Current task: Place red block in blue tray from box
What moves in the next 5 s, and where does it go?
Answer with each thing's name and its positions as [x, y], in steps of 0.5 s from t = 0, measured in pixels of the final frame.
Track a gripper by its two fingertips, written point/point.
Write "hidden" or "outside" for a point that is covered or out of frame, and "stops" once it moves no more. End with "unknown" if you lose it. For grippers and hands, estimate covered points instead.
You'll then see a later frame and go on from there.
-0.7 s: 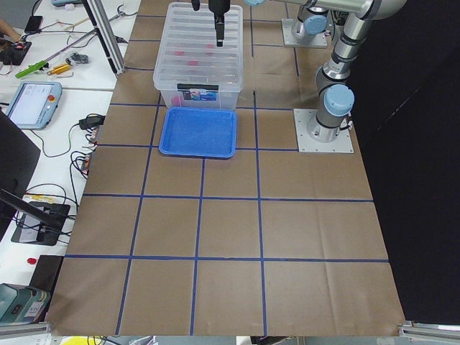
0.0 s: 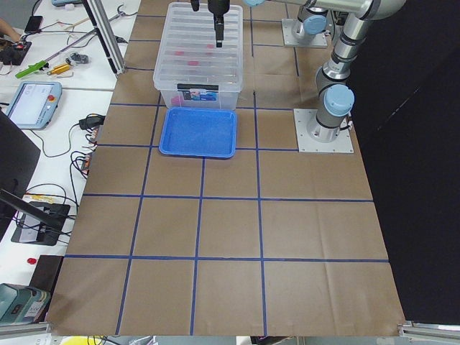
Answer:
clear ribbed plastic lid: [202, 43] [202, 43] [202, 43] [202, 42] [202, 41] [203, 37] [204, 28] [205, 19] [206, 12] stops
robot's left gripper: [219, 48]/[218, 33] [220, 47]/[219, 33] [220, 47]/[219, 33] [220, 47]/[219, 33] [220, 47]/[219, 33] [220, 47]/[219, 33] [220, 47]/[219, 33] [219, 47]/[219, 33] [213, 49]/[226, 38] [206, 55]/[226, 51] [203, 70]/[222, 68]
robot's right gripper: outside outside [212, 4]/outside [212, 7]/outside [213, 9]/[215, 1] [214, 6]/outside outside outside outside outside outside

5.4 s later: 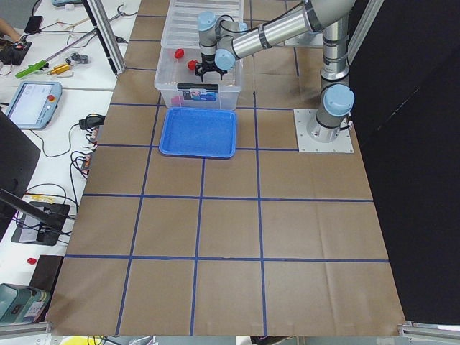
red block: hidden hidden [208, 86] [206, 79] [202, 71] [201, 86] [202, 115] [203, 129] stops
clear ribbed plastic lid: [206, 12] [206, 12] [206, 12] [206, 12] [206, 12] [206, 12] [206, 12] [205, 14] [205, 18] [204, 22] [203, 33]
robot's left gripper: [204, 82]/[221, 81] [204, 89]/[220, 88] [209, 90]/[215, 90] [204, 79]/[210, 79] [199, 64]/[206, 64] [196, 91]/[204, 90] [198, 119]/[206, 119] [201, 131]/[208, 131] [196, 127]/[212, 126] [199, 99]/[219, 95] [202, 64]/[222, 56]
robot's right gripper: outside outside outside outside outside outside outside outside outside outside [216, 1]/outside

